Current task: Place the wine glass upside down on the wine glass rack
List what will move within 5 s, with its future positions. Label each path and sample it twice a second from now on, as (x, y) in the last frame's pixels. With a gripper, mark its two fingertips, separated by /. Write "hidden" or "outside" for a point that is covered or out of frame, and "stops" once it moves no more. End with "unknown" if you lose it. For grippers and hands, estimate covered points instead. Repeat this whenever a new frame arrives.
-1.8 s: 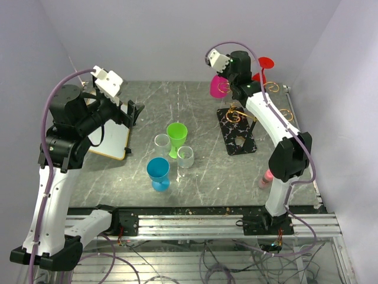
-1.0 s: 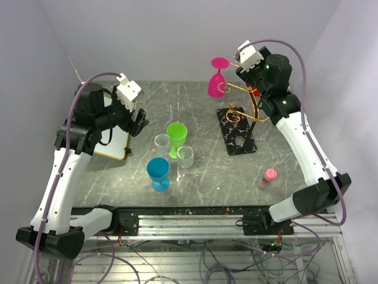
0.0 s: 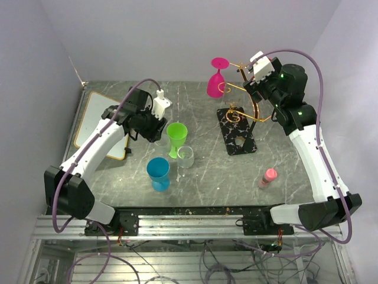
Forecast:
clear wine glass: (162, 144) (159, 143) (154, 143) (145, 139) (145, 124) (163, 103) (185, 87) (187, 84) (188, 83) (196, 83) (210, 84)
robot's left gripper: (154, 132)/(162, 139) (158, 135)/(160, 138) (151, 135)/(151, 135) (140, 129)/(141, 129) (137, 111)/(137, 111) (154, 90)/(154, 90) (170, 77)/(171, 78) (171, 74)/(171, 75) (171, 74)/(171, 74) (166, 72)/(174, 78) (148, 72)/(164, 85)
robot's right gripper: (254, 85)/(271, 71) (253, 86)/(271, 72) (256, 86)/(274, 73) (263, 87)/(282, 73) (263, 89)/(282, 73) (251, 84)/(268, 69) (226, 89)/(232, 83) (211, 90)/(214, 88) (209, 88)/(209, 88) (219, 81)/(220, 81) (238, 74)/(239, 74)

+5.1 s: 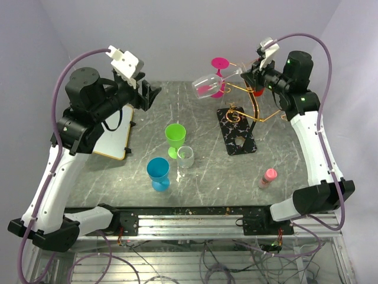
clear wine glass: (213, 84) (213, 97) (214, 105) (219, 107) (224, 104) (223, 103) (214, 102) (210, 105) (209, 109) (213, 110) (218, 111)
robot's left gripper: (146, 74)/(162, 88) (128, 74)/(151, 91) (124, 73)/(147, 89) (124, 74)/(147, 89) (124, 74)/(148, 88) (124, 74)/(147, 88) (124, 74)/(147, 88) (124, 74)/(147, 88) (124, 74)/(147, 89) stops
robot's right gripper: (242, 74)/(243, 73) (242, 82)/(243, 81) (240, 88)/(241, 87) (245, 89)/(246, 88) (250, 85)/(251, 84) (244, 84)/(244, 83) (233, 83)/(233, 81) (226, 84)/(227, 83) (224, 87)/(225, 86) (227, 90)/(228, 89) (228, 92)/(228, 91)

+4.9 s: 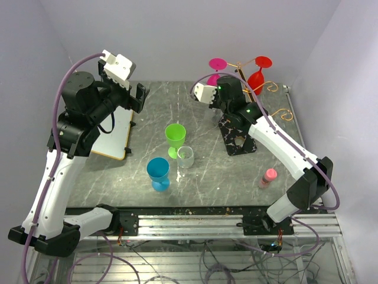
green wine glass: (175, 138) (175, 138) (175, 138) (175, 138) (175, 138) (175, 138) (175, 138) (175, 138) (173, 131) (169, 114) (169, 93)
robot's left gripper: (127, 74)/(149, 89) (128, 74)/(150, 89) (128, 74)/(150, 89) (128, 74)/(150, 89) (135, 80)/(155, 96) (153, 106)/(165, 120) (166, 120)/(174, 129) (172, 127)/(175, 130) (171, 123)/(171, 123) (168, 102)/(168, 102) (164, 80)/(164, 80)
robot's right gripper: (228, 92)/(228, 91) (228, 94)/(228, 92) (232, 95)/(233, 91) (238, 97)/(240, 90) (250, 96)/(258, 82) (267, 90)/(283, 75) (263, 95)/(278, 80) (261, 97)/(276, 82) (262, 99)/(276, 85) (262, 95)/(278, 81) (263, 88)/(280, 73)

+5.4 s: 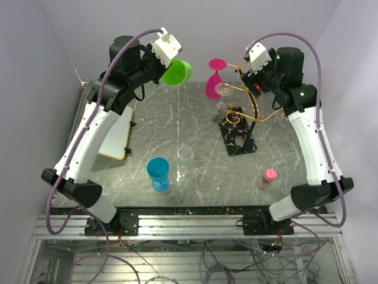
green wine glass: (176, 72) (187, 59) (192, 56) (195, 58) (197, 61) (199, 64) (215, 59) (233, 57) (251, 59) (263, 62) (275, 67)
robot's left gripper: (171, 61)/(171, 61) (177, 49)/(177, 49) (177, 48)/(177, 48) (181, 51)/(181, 51) (183, 52)/(183, 52) (184, 55)/(184, 55) (175, 53)/(188, 65) (160, 62)/(178, 79) (132, 81)/(154, 97) (123, 87)/(145, 101) (128, 95)/(148, 108)
robot's right gripper: (252, 83)/(269, 68) (233, 73)/(250, 59) (216, 77)/(229, 65) (215, 69)/(222, 63) (215, 67)/(219, 66) (218, 66)/(218, 65) (235, 61)/(235, 61) (256, 58)/(257, 57) (279, 59)/(280, 59) (295, 60)/(297, 60) (308, 61)/(309, 61)

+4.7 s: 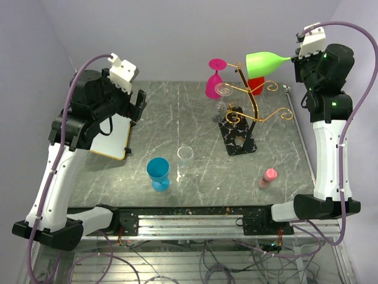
green wine glass: (266, 63) (279, 69) (287, 81) (282, 99) (269, 102) (257, 102) (256, 101) (260, 98) (264, 97) (267, 98) (266, 102)
robot's right gripper: (301, 60)/(302, 59) (313, 61)/(315, 61) (323, 75)/(324, 74) (306, 83)/(307, 82) (286, 85)/(287, 84) (272, 82)/(272, 81) (271, 80)/(271, 79) (275, 78)/(276, 77) (280, 77)/(280, 77) (282, 80)/(282, 79) (281, 83)/(282, 82)

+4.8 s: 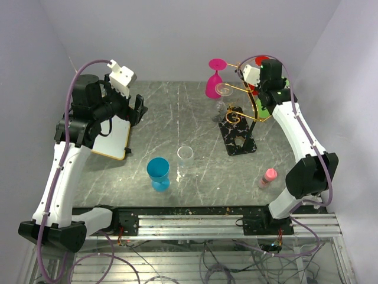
robot's left gripper: (129, 95)/(148, 108) (128, 95)/(147, 108) (129, 95)/(147, 108) (130, 100)/(148, 113) (131, 106)/(148, 119) (132, 112)/(149, 125) (140, 120)/(154, 132) (152, 138)/(159, 154) (156, 149)/(159, 161) (158, 156)/(159, 162) (155, 159)/(155, 159)
robot's right gripper: (282, 83)/(282, 82) (280, 85)/(281, 85) (278, 87)/(278, 86) (276, 90)/(277, 87) (272, 95)/(276, 89) (272, 97)/(280, 85) (271, 93)/(283, 79) (276, 90)/(292, 77) (285, 90)/(302, 78) (284, 94)/(301, 81) (284, 96)/(302, 83)

